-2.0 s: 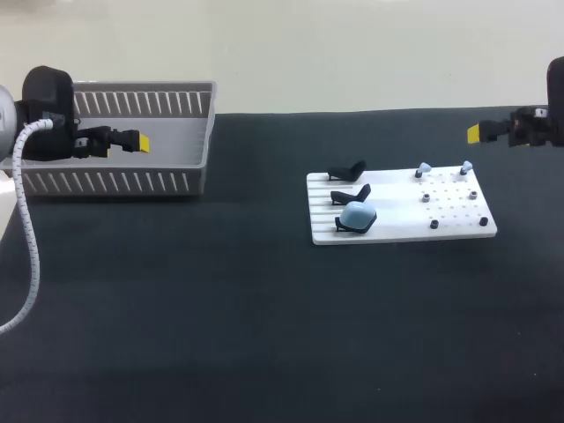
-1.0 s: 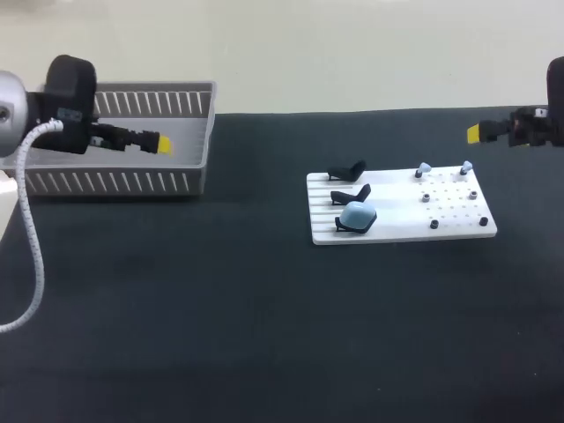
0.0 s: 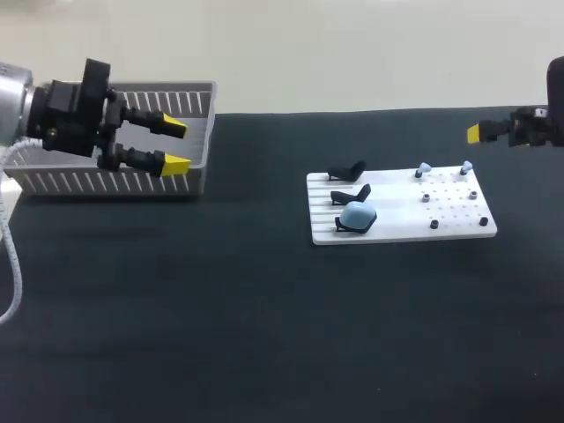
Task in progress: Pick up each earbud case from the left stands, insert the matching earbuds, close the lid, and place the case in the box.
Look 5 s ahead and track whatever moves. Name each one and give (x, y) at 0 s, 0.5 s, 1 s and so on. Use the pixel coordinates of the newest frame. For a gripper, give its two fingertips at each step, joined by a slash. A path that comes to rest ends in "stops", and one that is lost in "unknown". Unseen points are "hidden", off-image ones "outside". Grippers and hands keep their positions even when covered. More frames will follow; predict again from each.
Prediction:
robot's left gripper: (184, 134)/(187, 167) (200, 151)/(202, 186) (241, 165)/(241, 201) (284, 177)/(280, 214) (306, 185)/(300, 221) (327, 190)/(322, 223) (333, 196)/(329, 224) (338, 203)/(336, 231) (343, 205)/(341, 230) (347, 208)/(345, 232) (348, 212)/(347, 229)

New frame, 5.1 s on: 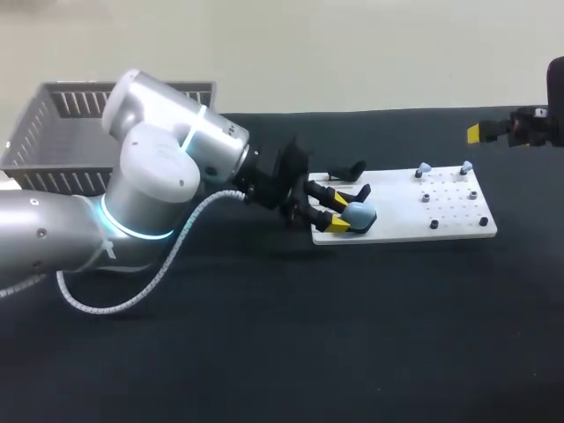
light blue earbud case: (358, 215) (358, 215) (359, 211) (360, 206) (354, 199) (332, 184) (337, 186) stops
robot's left gripper: (348, 212)/(347, 229) (350, 211)/(348, 231) (352, 213)/(351, 229) (352, 214)/(351, 226) (352, 196)/(351, 208) (327, 185)/(325, 197) (334, 187)/(332, 200) stops
robot's right gripper: (471, 139)/(510, 142) (471, 139)/(510, 142) (471, 139)/(510, 142) (471, 139)/(510, 142) (471, 138)/(510, 142) (471, 139)/(510, 142) (471, 139)/(510, 142) (467, 137)/(505, 138) (439, 188)/(473, 175) (392, 203)/(430, 191) (349, 203)/(389, 191)

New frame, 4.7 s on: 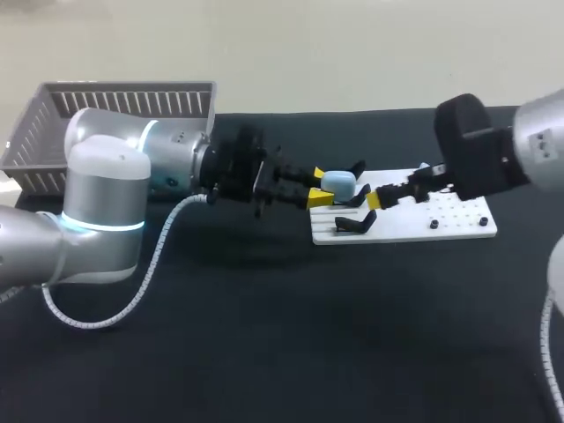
robot's right gripper: (371, 203)/(410, 191) (343, 203)/(383, 192) (337, 199)/(377, 190) (339, 194)/(379, 187) (343, 180)/(383, 176) (380, 169)/(419, 153) (420, 162)/(464, 145) (419, 162)/(465, 142) (430, 165)/(478, 144) (444, 171)/(485, 151) (454, 169)/(473, 159)

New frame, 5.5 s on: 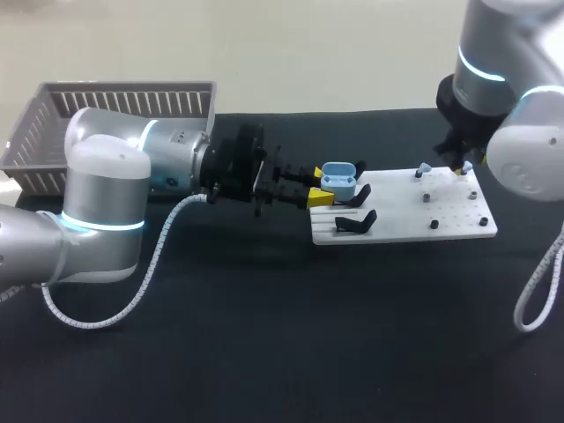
light blue earbud: (466, 167) (466, 167) (466, 167) (469, 163) (471, 160) (474, 156) (471, 153) (454, 159) (444, 162) (431, 162) (401, 161)
robot's right gripper: (459, 171)/(478, 162) (459, 171)/(477, 163) (460, 172)/(477, 165) (465, 171)/(474, 168) (466, 163)/(475, 159) (468, 162)/(478, 159) (469, 160)/(479, 157) (448, 162)/(460, 162) (432, 167)/(444, 168) (429, 167)/(441, 168) (399, 163)/(410, 167)

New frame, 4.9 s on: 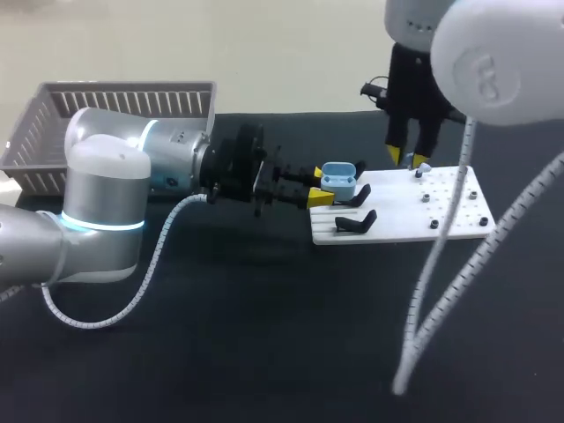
light blue earbud: (408, 160) (375, 167) (359, 170) (348, 172) (344, 174) (346, 176) (347, 176) (347, 179) (348, 182) stops
robot's right gripper: (404, 162)/(415, 166) (373, 170)/(384, 174) (351, 172)/(361, 176) (346, 173)/(356, 177) (343, 175)/(353, 180) (343, 177)/(353, 182) (347, 176)/(356, 181) (346, 178)/(355, 183) (332, 165)/(365, 183) (347, 155)/(406, 177) (402, 140)/(457, 156)

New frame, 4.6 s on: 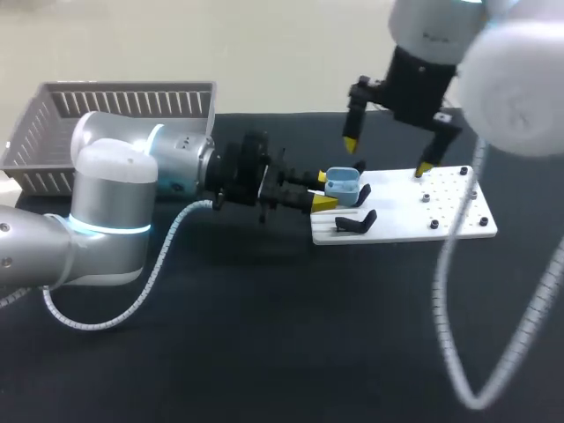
light blue earbud: hidden hidden (424, 168) (424, 168) (424, 168) (424, 168) (424, 168) (424, 168) (426, 166) (431, 155) (426, 146)
robot's right gripper: (358, 152)/(418, 172) (410, 138)/(461, 153) (422, 152)/(459, 158) (419, 168)/(445, 171) (416, 168)/(440, 171) (417, 168)/(438, 172) (419, 168)/(437, 172) (418, 170)/(433, 174) (421, 171)/(430, 173) (428, 160)/(437, 162) (421, 153)/(430, 152)

